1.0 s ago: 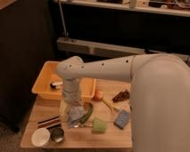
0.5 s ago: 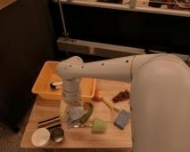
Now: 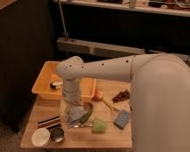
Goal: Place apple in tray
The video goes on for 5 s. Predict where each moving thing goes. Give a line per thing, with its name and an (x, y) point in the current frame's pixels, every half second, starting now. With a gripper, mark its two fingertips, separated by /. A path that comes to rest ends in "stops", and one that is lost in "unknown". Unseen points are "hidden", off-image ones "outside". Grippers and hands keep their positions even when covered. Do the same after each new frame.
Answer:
robot's right gripper: (63, 115)/(80, 104) (63, 115)/(80, 104) (63, 115)/(80, 104) (70, 111)/(86, 99) (95, 99)/(107, 87) (104, 98)/(116, 86) (108, 101)/(116, 87) (117, 105)/(114, 89) (114, 105)/(111, 88) (109, 103)/(109, 88) (107, 100)/(107, 85)

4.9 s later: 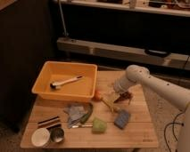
red apple: (98, 95) (98, 95) (98, 95) (97, 95) (96, 95) (96, 96) (98, 96) (99, 96) (100, 91) (100, 85) (88, 81)
robot's right gripper: (108, 101)/(108, 85) (104, 100)/(104, 86) (95, 102)/(95, 89) (92, 101)/(92, 95) (92, 99)/(92, 98) (92, 99)/(92, 98) (93, 99)/(93, 98) (95, 98)/(95, 97) (98, 93)/(98, 92) (97, 87)/(97, 86) (84, 82)/(84, 81)

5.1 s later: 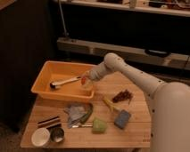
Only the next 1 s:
red apple: (86, 80) (81, 83) (80, 83)
robot's right gripper: (82, 82)/(82, 81) (77, 88)/(76, 81) (77, 92)/(75, 77)

